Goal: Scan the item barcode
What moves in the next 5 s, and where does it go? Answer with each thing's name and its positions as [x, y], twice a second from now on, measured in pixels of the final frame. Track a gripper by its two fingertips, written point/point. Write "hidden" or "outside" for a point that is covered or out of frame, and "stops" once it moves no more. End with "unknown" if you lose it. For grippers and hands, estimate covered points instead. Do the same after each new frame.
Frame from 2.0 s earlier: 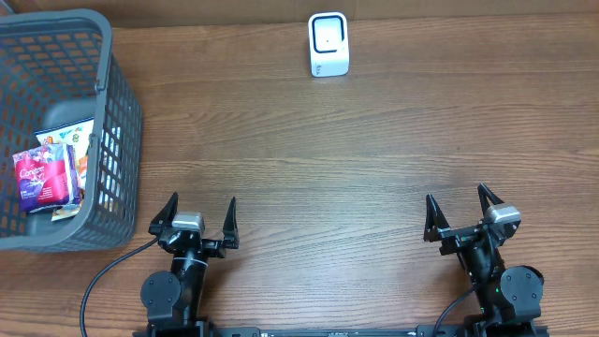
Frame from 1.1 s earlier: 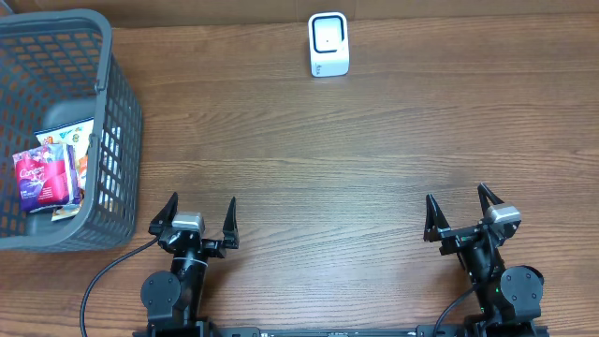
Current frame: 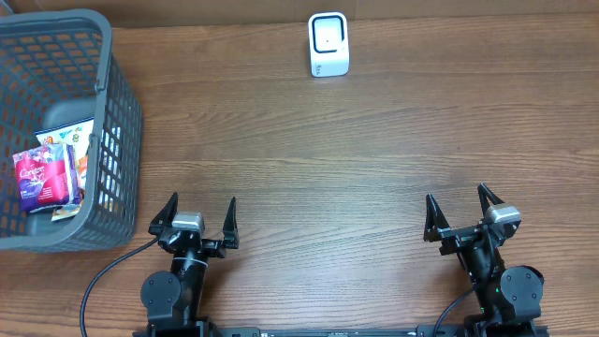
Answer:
robot's left gripper: [180, 195]/[229, 199] [180, 195]/[229, 199] [180, 195]/[229, 199] [180, 195]/[229, 199] [180, 195]/[229, 199] [180, 195]/[229, 199] [200, 186]/[249, 204] [180, 179]/[239, 202] [142, 128]/[203, 133] [44, 102]/[112, 77] outside

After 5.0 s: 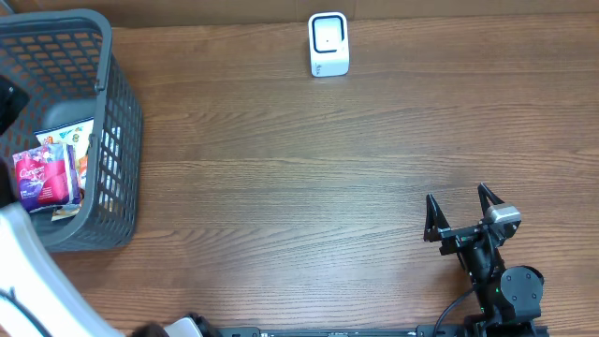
pink and purple Carefree pack: [45, 177] [45, 177] [45, 177] [38, 162] [31, 147] [79, 142] [210, 152] [294, 172] [301, 188] stops
robot's left gripper: outside [0, 158]/[43, 117] [46, 181]/[86, 152] [54, 172]/[71, 161] [61, 166]/[61, 166] outside [249, 107]/[249, 107] [305, 170]/[305, 170] [278, 148]/[326, 157] [224, 103]/[278, 101] [236, 142]/[286, 140]

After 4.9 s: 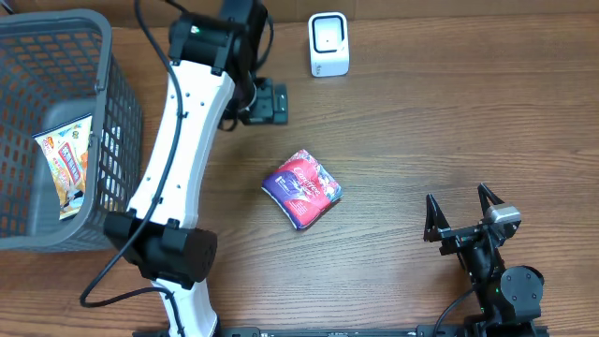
pink and purple Carefree pack: [301, 188] [301, 188] [319, 185] [327, 183] stops
robot's left gripper: [229, 127]/[280, 124] [252, 184]/[297, 182] [293, 181]/[316, 179] [290, 114]/[318, 111] [95, 48]/[154, 27] outside [33, 159]/[72, 123] [60, 162]/[102, 138] [59, 175]/[98, 151] [68, 167]/[104, 139] [77, 167]/[97, 151]

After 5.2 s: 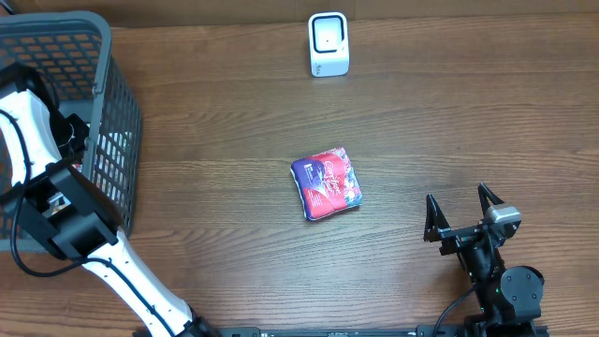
yellow snack bag: [79, 168] [80, 170] [82, 172] [82, 172] [82, 171] [82, 159] [93, 159] [93, 170] [82, 174] stops
robot's left gripper: [85, 160]/[85, 160] [53, 123]/[53, 123] [19, 130]/[57, 100] [68, 160]/[96, 138] [87, 171]/[110, 154] [94, 166]/[94, 165] [40, 105]/[40, 105] [64, 81]/[69, 78] [20, 151]/[60, 110] [64, 167]/[101, 136] [66, 168]/[102, 141]

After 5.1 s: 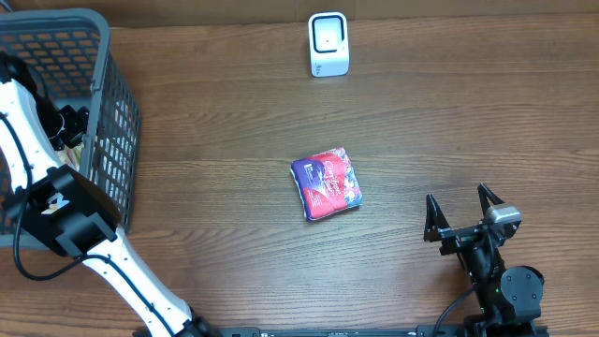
pink and purple Carefree pack: [327, 183] [327, 183] [327, 183] [327, 183] [327, 183] [327, 183] [327, 183] [327, 183] [327, 183] [353, 184] [353, 184]
yellow snack bag: [81, 172] [81, 172] [81, 172] [81, 172] [77, 172] [55, 145] [65, 110] [222, 124] [276, 175] stops
robot's left gripper: [66, 168]/[103, 140] [42, 160]/[80, 124] [43, 172]/[79, 136] [65, 178]/[97, 149] [89, 173]/[94, 169] [85, 166]/[85, 166] [47, 94]/[47, 93] [234, 142]/[235, 142] [273, 177]/[273, 177] [279, 162]/[322, 155] [157, 83]/[211, 66]

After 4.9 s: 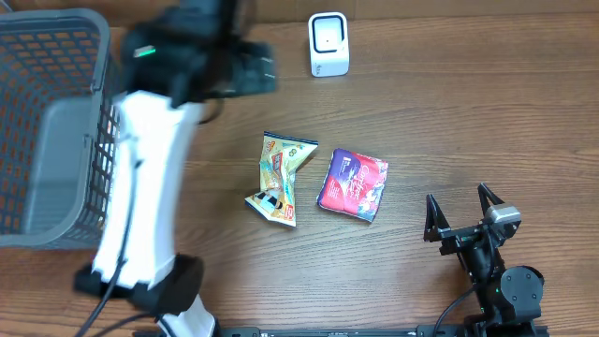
white tube with gold cap: [111, 183] [111, 183] [111, 183] [111, 183] [110, 182] [99, 164] [63, 91] [195, 113] [313, 157] [315, 182] [315, 181]
robot's left gripper: [209, 81]/[261, 72] outside/[39, 111] [39, 180]/[69, 144] [97, 195]/[123, 169] [106, 206]/[129, 191] [98, 182]/[99, 181] [58, 96]/[59, 95] [241, 85]/[243, 85] [314, 159]/[316, 159] [302, 174]/[315, 174] [207, 72]/[257, 60]

